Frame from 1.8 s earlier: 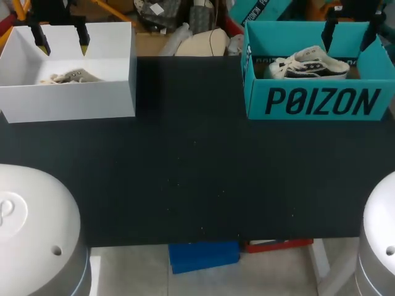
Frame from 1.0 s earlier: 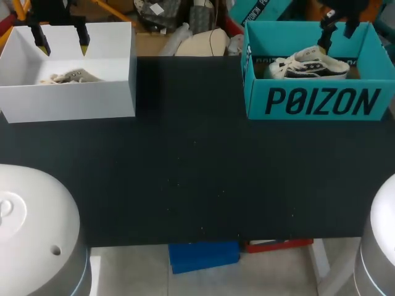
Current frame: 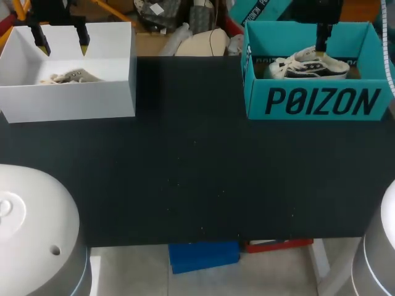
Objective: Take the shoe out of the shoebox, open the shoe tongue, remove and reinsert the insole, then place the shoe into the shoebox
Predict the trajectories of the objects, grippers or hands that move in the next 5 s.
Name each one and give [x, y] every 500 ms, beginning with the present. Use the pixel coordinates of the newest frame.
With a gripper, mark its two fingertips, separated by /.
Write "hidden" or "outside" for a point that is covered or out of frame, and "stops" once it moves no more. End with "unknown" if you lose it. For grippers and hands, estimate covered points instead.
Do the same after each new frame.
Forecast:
black and white canvas sneaker: [307, 67] [307, 67] [307, 67] [307, 67] [308, 66] [316, 55] [309, 38] [291, 21] [251, 38] [204, 79] [191, 123]
robot's right gripper: [318, 56]/[319, 47] [315, 67]/[315, 59] [314, 73]/[314, 66] [314, 80]/[314, 75] [315, 78]/[315, 78] [323, 61]/[323, 61] [337, 37]/[337, 37] [310, 18]/[310, 18] [251, 29]/[251, 29] [210, 85]/[210, 84] [198, 131]/[198, 130]

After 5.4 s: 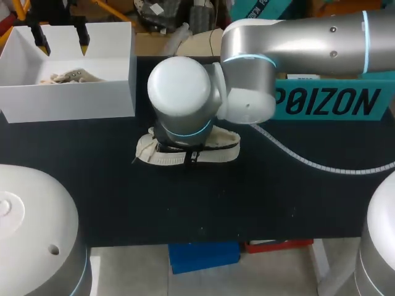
black and white canvas sneaker: [188, 145] [186, 153] stops
insole with blue underside: [188, 149] [187, 157] stops
robot's right gripper: [195, 151]/[195, 150] [193, 162]/[193, 162] [194, 166]/[197, 153] [204, 147]/[202, 118] [227, 135]/[219, 106] [232, 135]/[224, 107] [231, 135]/[224, 107] [233, 142]/[227, 115] [228, 155]/[224, 130] [225, 160]/[221, 136] [221, 163]/[218, 140]

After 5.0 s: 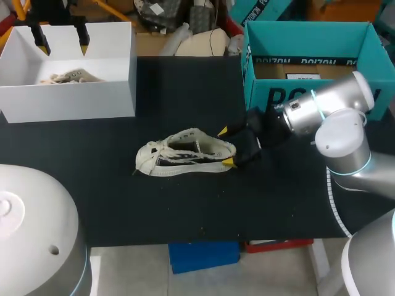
robot's left gripper: [50, 53]/[82, 53] [50, 53]/[82, 53] [50, 53]/[82, 53] [56, 55]/[89, 54] [91, 79]/[126, 77] [101, 89]/[135, 87] [127, 101]/[163, 101] [154, 121]/[187, 126] [173, 138]/[203, 146] [176, 146]/[203, 154] [178, 147]/[193, 153]
robot's right gripper: [221, 163]/[218, 140] [218, 168]/[214, 145] [216, 169]/[213, 149] stops

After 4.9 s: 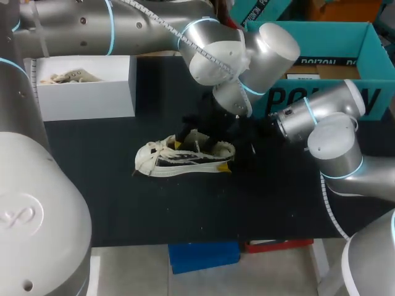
robot's left gripper: [176, 147]/[195, 154] [186, 148]/[187, 149] [184, 135]/[185, 135] [160, 130]/[161, 130] [133, 130]/[148, 134] [109, 136]/[140, 142] [111, 139]/[141, 146] [122, 112]/[148, 123] [150, 121]/[152, 122] [153, 122]/[153, 122] [172, 124]/[172, 124]

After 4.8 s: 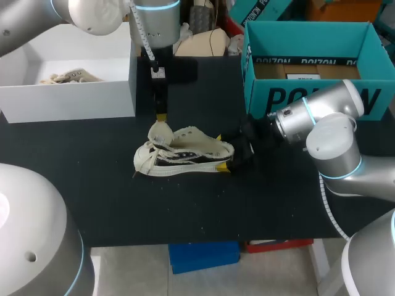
robot's left gripper: [164, 121]/[164, 121] [174, 129]/[174, 129] [182, 134]/[182, 134] [188, 138]/[188, 138] [195, 150]/[195, 150] [195, 160]/[195, 160] [197, 165]/[197, 165] [198, 166]/[198, 167] [196, 160]/[195, 169] [192, 160]/[192, 170] [191, 153]/[191, 164]

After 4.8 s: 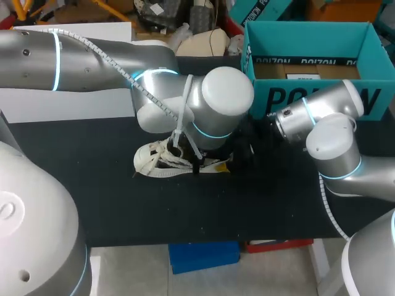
insole with blue underside: hidden hidden hidden hidden [188, 154] [190, 154] [191, 154] [193, 154] [195, 153] [202, 149] [217, 134]
robot's left gripper: [191, 157]/[190, 168] [190, 152]/[190, 160] [191, 158]/[192, 160] [193, 154]/[193, 156] [190, 149]/[190, 151] [195, 148]/[194, 158] [201, 149]/[200, 160] [209, 148]/[208, 156] [215, 148]/[214, 155] [222, 151]/[222, 153] [240, 128]/[239, 131]

